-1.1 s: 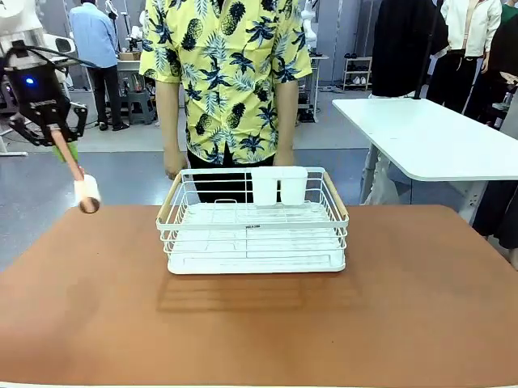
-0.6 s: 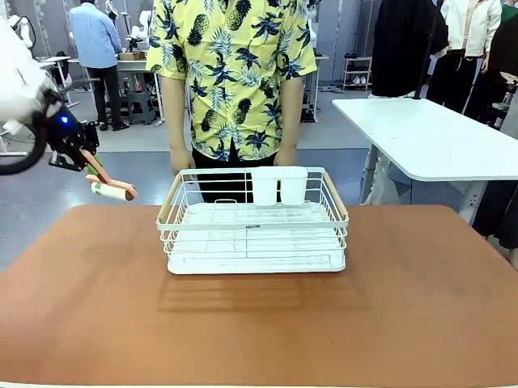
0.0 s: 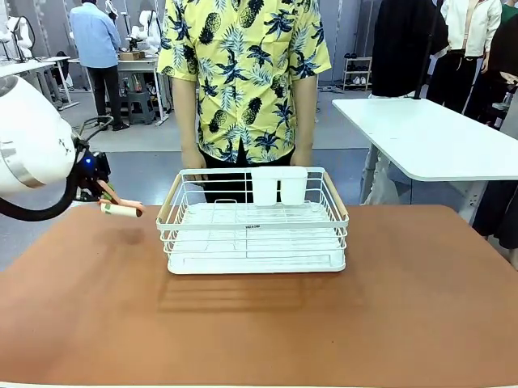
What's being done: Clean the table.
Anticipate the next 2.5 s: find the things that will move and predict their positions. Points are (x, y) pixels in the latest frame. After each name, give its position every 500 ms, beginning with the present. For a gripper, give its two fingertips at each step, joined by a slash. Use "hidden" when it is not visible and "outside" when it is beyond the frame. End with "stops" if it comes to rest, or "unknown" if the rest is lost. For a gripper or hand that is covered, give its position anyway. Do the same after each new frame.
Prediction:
pink lint roller: (119, 204) (117, 210) (118, 217) (118, 225) (117, 231) (117, 231)
robot's left gripper: (111, 192)/(108, 198) (109, 198)/(106, 204) (112, 191)/(102, 214) (109, 196)/(94, 221) (96, 182)/(75, 209) (97, 186)/(77, 214)

